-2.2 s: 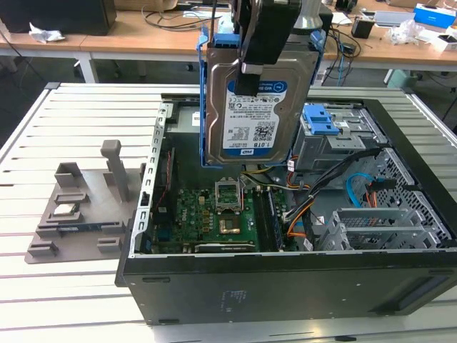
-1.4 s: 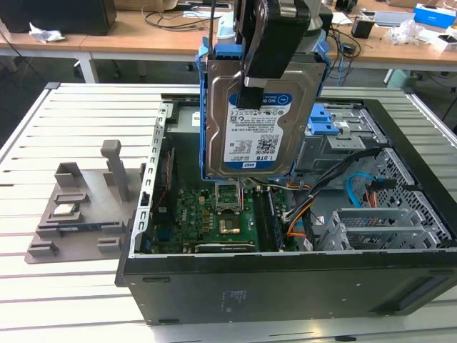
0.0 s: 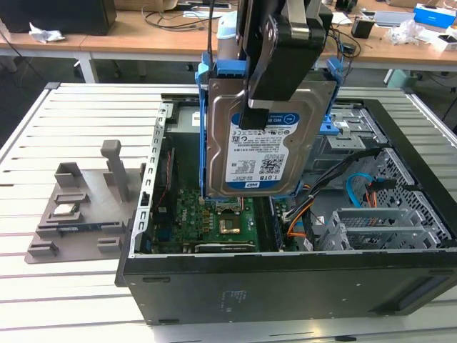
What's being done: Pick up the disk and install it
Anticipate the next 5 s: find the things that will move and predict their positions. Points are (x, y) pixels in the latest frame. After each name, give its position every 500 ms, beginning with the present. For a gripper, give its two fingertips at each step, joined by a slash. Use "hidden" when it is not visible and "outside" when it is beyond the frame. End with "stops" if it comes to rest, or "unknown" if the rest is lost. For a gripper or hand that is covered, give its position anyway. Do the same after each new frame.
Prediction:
hard disk in blue caddy: (263, 134) (266, 141) (268, 148) (270, 154) (291, 158) (316, 161) (341, 164) (349, 164) (358, 164) (366, 164) (376, 165)
black two-finger gripper: (253, 128)/(251, 114) (254, 136)/(252, 123) (255, 143)/(253, 130) (256, 150)/(254, 136) (280, 155)/(277, 140) (309, 158)/(305, 144) (338, 162)/(333, 148) (350, 162)/(344, 148) (361, 163)/(355, 148) (372, 163)/(365, 148) (384, 163)/(377, 149)

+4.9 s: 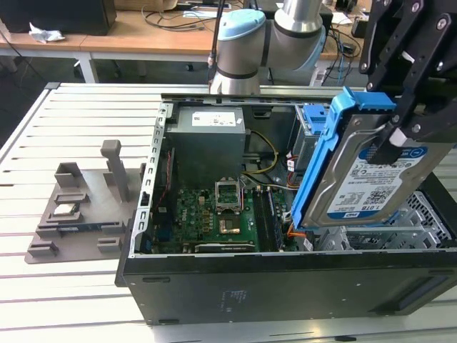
hard disk in blue caddy: (373, 164) (388, 166) (400, 166) (408, 164) (414, 159) (415, 158) (414, 159) (413, 162) (411, 165) (408, 169) (405, 172)
black two-finger gripper: (381, 163)/(373, 149) (397, 164)/(390, 150) (410, 164)/(402, 150) (420, 162)/(411, 148) (425, 155)/(417, 141) (426, 154)/(418, 140) (426, 155)/(417, 141) (424, 158)/(415, 144) (422, 161)/(413, 147) (420, 165)/(412, 152) (418, 169)/(410, 156)

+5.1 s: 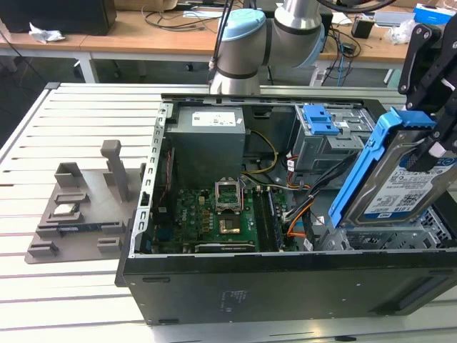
black two-finger gripper: (418, 170)/(410, 156) (419, 168)/(411, 155) (422, 166)/(414, 154) (424, 169)/(416, 156) (425, 171)/(417, 158) (425, 171)/(417, 158) (425, 171)/(417, 158) (424, 171)/(416, 158) (422, 170)/(414, 157) (419, 172)/(411, 159) (414, 178)/(407, 166)

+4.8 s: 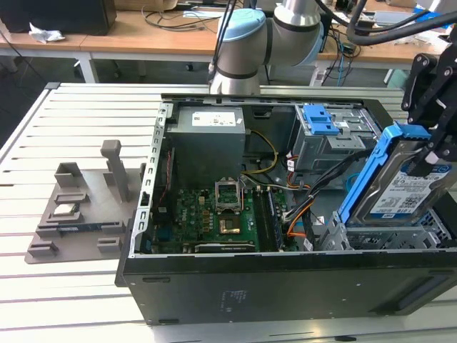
hard disk in blue caddy: (405, 179) (400, 187) (395, 194) (391, 200) (390, 201) (386, 206) (371, 227) (362, 239) stops
black two-finger gripper: (417, 175)/(409, 162) (410, 183)/(403, 171) (405, 190)/(398, 178) (400, 197)/(393, 185) (399, 198)/(392, 187) (398, 200)/(390, 188) (398, 200)/(385, 186) (398, 200)/(384, 184) (400, 197)/(388, 185) (401, 194)/(391, 185) (402, 192)/(395, 185)

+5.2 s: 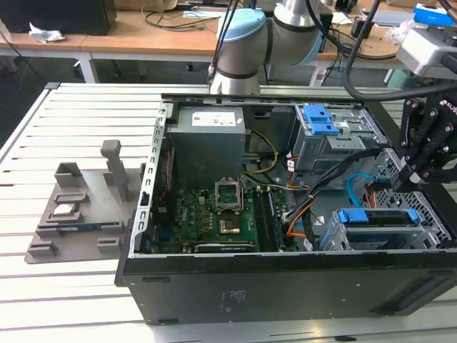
black two-finger gripper: (403, 191)/(396, 185) (413, 190)/(406, 183) (421, 190)/(413, 183) (426, 190)/(419, 182) (431, 189)/(424, 182) (436, 189)/(428, 182) (437, 189)/(429, 182) (431, 189)/(423, 181) (421, 189)/(413, 181) (413, 187)/(405, 179) (406, 186)/(398, 176)

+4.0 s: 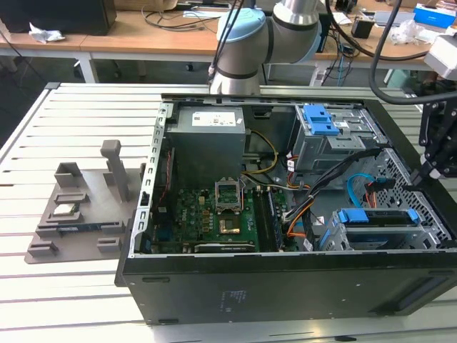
black two-finger gripper: (421, 189)/(413, 181) (413, 187)/(405, 179) (406, 186)/(398, 176) (399, 185)/(390, 174) (397, 187)/(385, 172) (394, 190)/(380, 176) (391, 193)/(378, 180) (390, 194)/(379, 182) (389, 194)/(381, 184) (389, 192)/(384, 187) (389, 196)/(385, 191)

